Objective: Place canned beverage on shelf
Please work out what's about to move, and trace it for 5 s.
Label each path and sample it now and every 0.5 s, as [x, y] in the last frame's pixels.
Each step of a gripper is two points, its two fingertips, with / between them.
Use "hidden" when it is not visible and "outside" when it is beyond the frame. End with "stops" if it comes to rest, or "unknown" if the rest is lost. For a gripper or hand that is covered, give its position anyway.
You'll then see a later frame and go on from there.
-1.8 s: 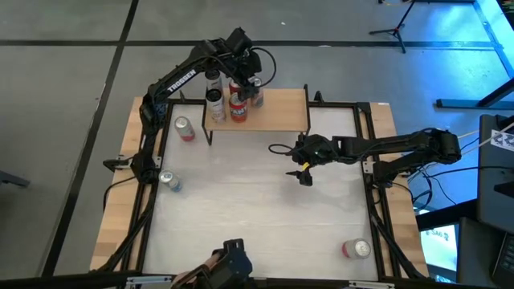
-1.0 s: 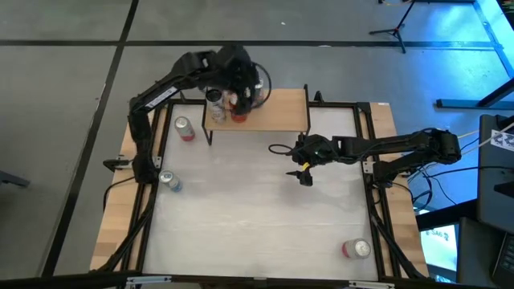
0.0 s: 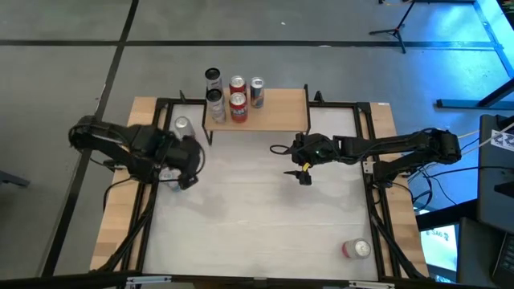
slim blue and silver can: [170, 181] hidden hidden hidden [170, 181] [170, 181] [172, 182] [178, 182] [214, 173] [247, 144] [257, 116]
robot's left gripper: [187, 155]/[196, 171] [178, 164]/[188, 178] [174, 167]/[182, 182] [164, 171]/[172, 186] [162, 170]/[170, 184] [168, 173]/[177, 187] [167, 175]/[173, 186] [173, 174]/[179, 184] [206, 164]/[211, 177] [238, 135]/[241, 149] [250, 104]/[254, 118]
robot's right gripper: [283, 172]/[282, 154] [283, 172]/[282, 154] [283, 172]/[282, 154] [283, 172]/[282, 154] [283, 172]/[282, 154] [282, 171]/[281, 153] [282, 171]/[281, 153] [282, 169]/[282, 151] [281, 168]/[281, 150] [290, 187]/[288, 168] [290, 186]/[291, 167]

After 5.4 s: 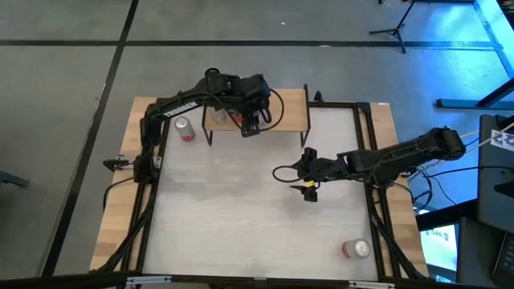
robot's left gripper: [254, 106]/[257, 119] [251, 105]/[254, 117] [250, 105]/[253, 117] [250, 100]/[254, 117] [249, 95]/[253, 113] [225, 104]/[231, 123] [185, 116]/[194, 132] [181, 126]/[190, 141] [174, 121]/[188, 130] stops

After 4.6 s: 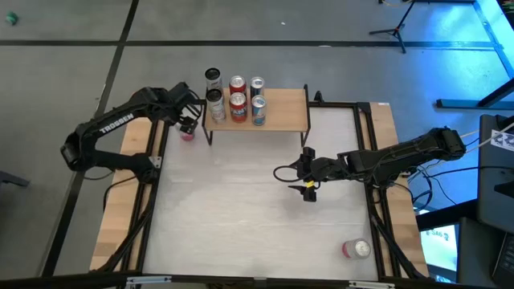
silver can with red band: [185, 128] [185, 128] [185, 129] [185, 130] [189, 140] [210, 164] [233, 186] [253, 194] stops
robot's left gripper: [173, 118]/[187, 125] [175, 122]/[189, 129] [177, 123]/[189, 130] [180, 123]/[189, 130] [179, 134]/[187, 142] [197, 152]/[201, 163] [226, 175]/[227, 187] [249, 183]/[250, 196] [259, 184]/[259, 201] [256, 182]/[255, 200] [242, 184]/[242, 202]
robot's right gripper: [288, 185]/[288, 167] [288, 185]/[288, 167] [288, 185]/[288, 167] [288, 185]/[288, 167] [288, 186]/[288, 167] [287, 185]/[288, 166] [287, 185]/[288, 166] [286, 187]/[287, 168] [285, 187]/[285, 169] [285, 187]/[285, 169] [272, 195]/[270, 176]

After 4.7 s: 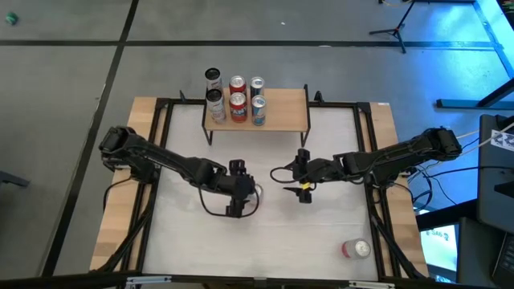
silver can with red band: [255, 193] [256, 193] [256, 192] [259, 186] [260, 185] [259, 185] [259, 185] [263, 186] [266, 187] stops
robot's left gripper: [251, 181]/[250, 200] [243, 186]/[244, 203] [247, 180]/[250, 197] [244, 177]/[248, 193] [245, 177]/[249, 193] [241, 164]/[247, 179] [246, 155]/[254, 169] [250, 172]/[254, 187] stops
robot's right gripper: [283, 187]/[283, 168] [264, 198]/[262, 179] [261, 202]/[258, 183] [255, 196]/[254, 176] [262, 188]/[262, 169] [273, 189]/[273, 170] [267, 189]/[268, 170] [271, 179]/[274, 161] [274, 193]/[272, 174] [264, 190]/[264, 172] [263, 192]/[263, 174]

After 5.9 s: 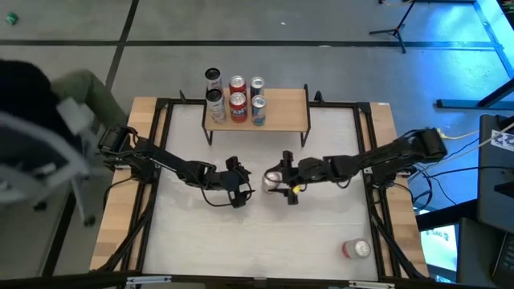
silver can with red band: [271, 181] [284, 150] [296, 110] [293, 93] [288, 88] [284, 91] stops
robot's left gripper: [252, 174]/[255, 191] [253, 176]/[256, 192] [253, 176]/[256, 193] [253, 176]/[256, 192] [253, 176]/[256, 192] [253, 176]/[256, 192] [253, 176]/[256, 192] [254, 179]/[257, 195] [260, 194]/[261, 212] [258, 205]/[259, 223] [257, 206]/[259, 223]
robot's right gripper: [267, 188]/[266, 172] [282, 155]/[284, 137] [291, 113]/[296, 97] [289, 93]/[294, 80] [284, 87]/[290, 74] [280, 89]/[285, 77] [281, 93]/[287, 76] [303, 121]/[305, 102] [323, 179]/[322, 158] [343, 230]/[342, 206] [357, 253]/[359, 230]

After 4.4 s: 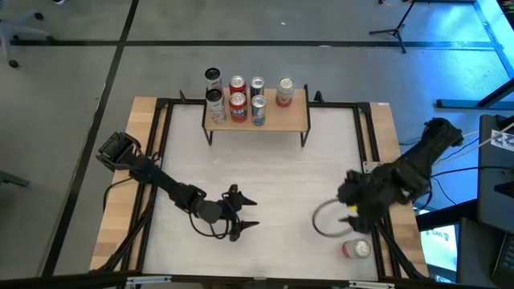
silver can with red band: [356, 249] [356, 249] [356, 249] [359, 246] [352, 237] [318, 218] [299, 207] [301, 209] stops
robot's left gripper: [258, 205]/[260, 222] [257, 206]/[259, 223] [257, 206]/[259, 223] [257, 206]/[259, 223] [257, 205]/[260, 222] [259, 200]/[262, 217] [260, 200]/[261, 218] [263, 197]/[263, 215] [265, 192]/[265, 210] [272, 186]/[271, 203] [292, 179]/[297, 195]
robot's right gripper: [338, 220]/[337, 197] [357, 253]/[358, 230] [359, 257]/[361, 234] [360, 255]/[363, 234] [351, 247]/[352, 230] [318, 228]/[314, 212] [302, 212]/[296, 197] [302, 216]/[294, 201] [309, 220]/[303, 202] [321, 227]/[319, 210] [316, 244]/[314, 227]

